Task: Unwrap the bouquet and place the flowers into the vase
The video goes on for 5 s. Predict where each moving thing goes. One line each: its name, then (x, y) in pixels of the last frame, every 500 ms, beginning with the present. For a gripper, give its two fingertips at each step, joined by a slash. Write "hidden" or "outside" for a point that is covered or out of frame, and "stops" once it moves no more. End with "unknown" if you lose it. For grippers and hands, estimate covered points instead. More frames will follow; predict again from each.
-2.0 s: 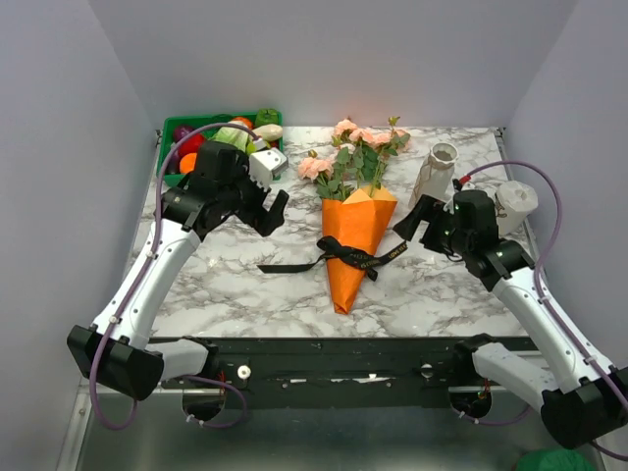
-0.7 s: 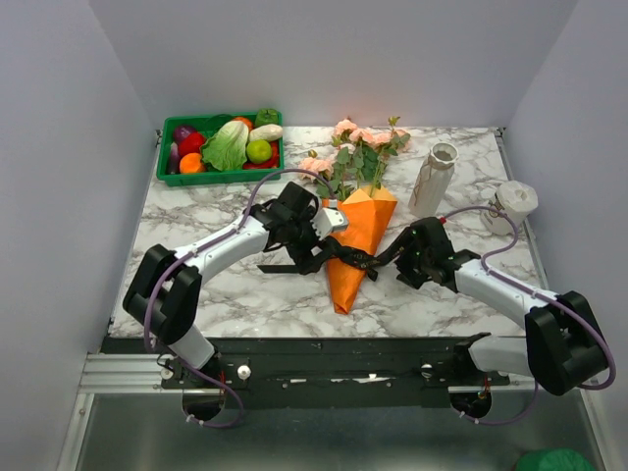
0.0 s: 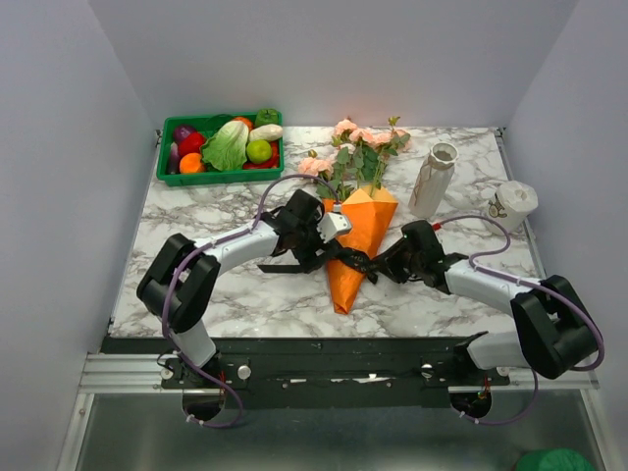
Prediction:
black ribbon: (341, 257) (341, 257) (337, 252) (330, 241) (321, 252) (316, 259) stops
robot's left gripper: (308, 242)/(319, 267) (311, 246)/(319, 262) (310, 242)/(310, 242) (237, 199)/(237, 199) (179, 188)/(212, 199) (292, 182)/(310, 203) (323, 186)/(331, 205) (331, 196)/(336, 215) (331, 201)/(336, 218) (331, 212)/(332, 217) (332, 205)/(332, 205)
robot's right gripper: (374, 259)/(380, 268) (376, 267)/(376, 267) (392, 248)/(392, 248) (439, 240)/(439, 240) (478, 214)/(494, 241) (439, 210)/(468, 228) (429, 208)/(458, 219) (421, 204)/(449, 212) (414, 203)/(440, 208) (409, 203)/(434, 207) (410, 201)/(433, 205)

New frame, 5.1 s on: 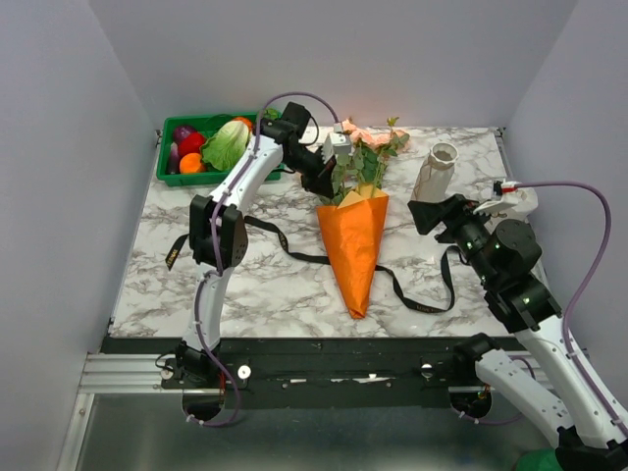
robot's left gripper: (333, 196)/(333, 196) (332, 188)/(335, 202) (330, 204)/(333, 216) (332, 212)/(334, 223) (332, 220)/(333, 222) (333, 212)/(333, 212) (332, 190)/(332, 191) (359, 204)/(365, 220) (282, 210)/(300, 223) (299, 220)/(317, 239) (339, 212)/(354, 233)
robot's right gripper: (411, 201)/(434, 204) (414, 204)/(437, 207) (411, 205)/(434, 208) (409, 204)/(430, 207) (407, 205)/(428, 208) (408, 205)/(429, 208) (415, 207)/(434, 209) (419, 211)/(439, 214) (419, 214)/(440, 217) (421, 215)/(442, 218) (427, 217)/(448, 219)

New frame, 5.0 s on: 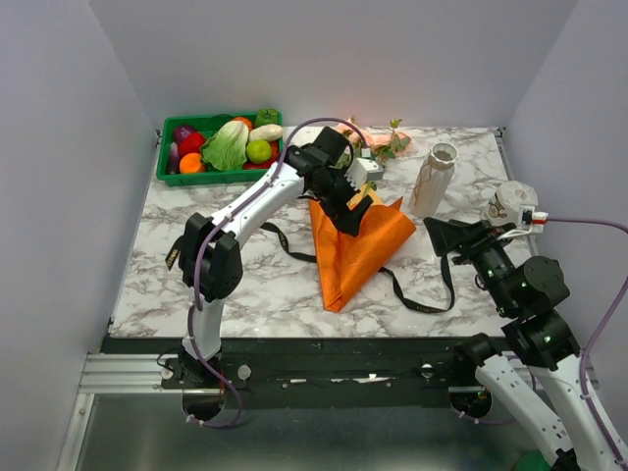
orange wrapping paper: (355, 243) (357, 243) (358, 244) (364, 249) (371, 253) (373, 255) (374, 258) (375, 258) (374, 258) (372, 258) (369, 257)
robot's left gripper: (343, 214)/(357, 235) (308, 219)/(325, 238) (322, 244)/(337, 265) (341, 248)/(354, 272) (366, 273)/(371, 299) (355, 231)/(364, 253) (266, 163)/(289, 176) (263, 174)/(286, 185) (261, 174)/(284, 186) (262, 177)/(285, 189) (257, 173)/(282, 182)
robot's right gripper: (428, 217)/(449, 219) (444, 221)/(465, 223) (445, 220)/(465, 223) (450, 222)/(469, 225) (460, 229)/(479, 232) (440, 227)/(462, 236) (398, 223)/(422, 230) (389, 213)/(406, 216) (392, 211)/(411, 215) (392, 218)/(393, 218) (331, 199)/(333, 199)

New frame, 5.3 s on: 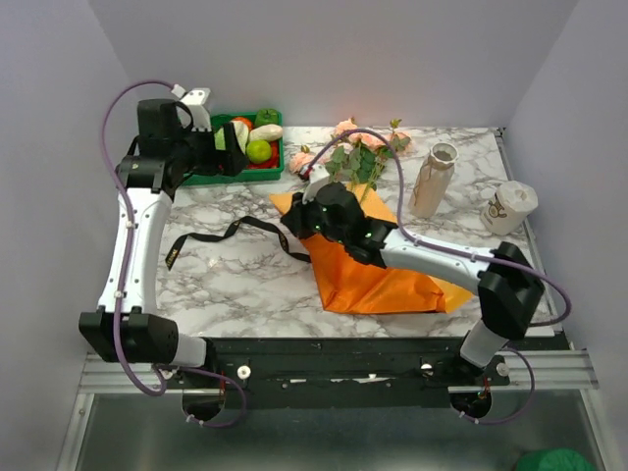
orange wrapping paper: (368, 257) (357, 257) (345, 258) (341, 258) (341, 258) (341, 258) (342, 259) (344, 261) (345, 263) (348, 267) (344, 282)
robot's left gripper: (217, 158)/(249, 160) (187, 150)/(223, 150) (219, 150)/(250, 155) (303, 216)/(319, 227) (304, 226)/(318, 238) (306, 226)/(315, 235) (312, 237)/(315, 240) (312, 233)/(312, 233) (306, 262)/(306, 262) (285, 299)/(285, 299) (281, 276)/(277, 307)
robot's right gripper: (280, 220)/(283, 219) (214, 259)/(236, 240) (283, 235)/(310, 220) (372, 225)/(397, 224) (388, 235)/(411, 237) (394, 238)/(416, 240) (394, 235)/(415, 237) (395, 234)/(416, 235) (394, 233)/(416, 234) (379, 234)/(402, 234) (351, 278)/(371, 274)

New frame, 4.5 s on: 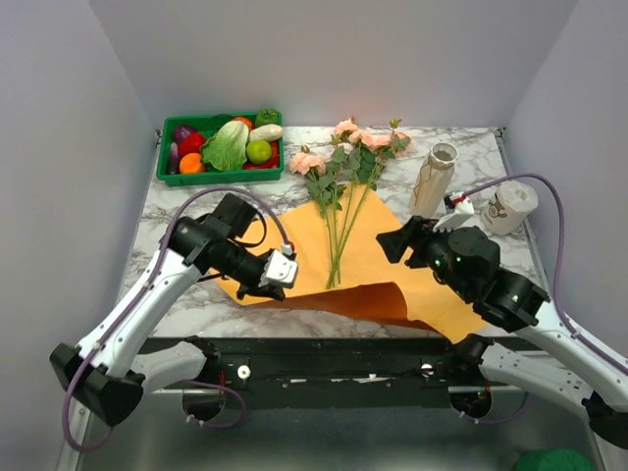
orange wrapping paper: (348, 267) (344, 283) (340, 300) (339, 307) stops
robot's left gripper: (285, 299)/(285, 299) (281, 276)/(277, 307) (293, 225)/(306, 259) (276, 226)/(295, 251) (267, 231)/(287, 253) (263, 235)/(284, 257) (264, 235)/(285, 257) (265, 237)/(285, 258) stops
robot's right gripper: (379, 234)/(402, 234) (351, 278)/(371, 274) (348, 255)/(371, 253) (337, 206)/(350, 206) (339, 205)/(348, 205) (342, 214)/(357, 215) (341, 211)/(353, 211) (343, 207)/(355, 208) (345, 193)/(356, 195) (342, 201)/(351, 203) (351, 207)/(351, 207)

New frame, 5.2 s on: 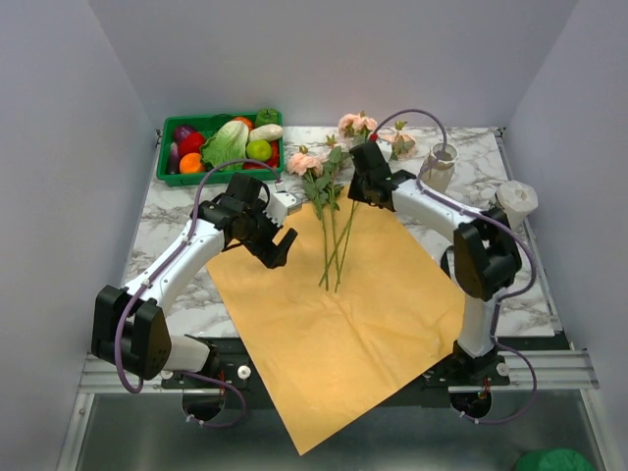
pink rose stem with two blooms: (356, 177) (399, 79) (473, 57) (481, 61) (468, 66) (455, 71) stops
robot's right gripper: (354, 193)/(354, 193) (386, 113)/(386, 113) (474, 41)/(474, 41) (485, 42)/(485, 42) (474, 74)/(474, 74) (450, 104)/(480, 108) (385, 150)/(412, 150) (349, 193)/(371, 194) (344, 207)/(364, 210) (349, 208)/(364, 211) (355, 209)/(358, 210)

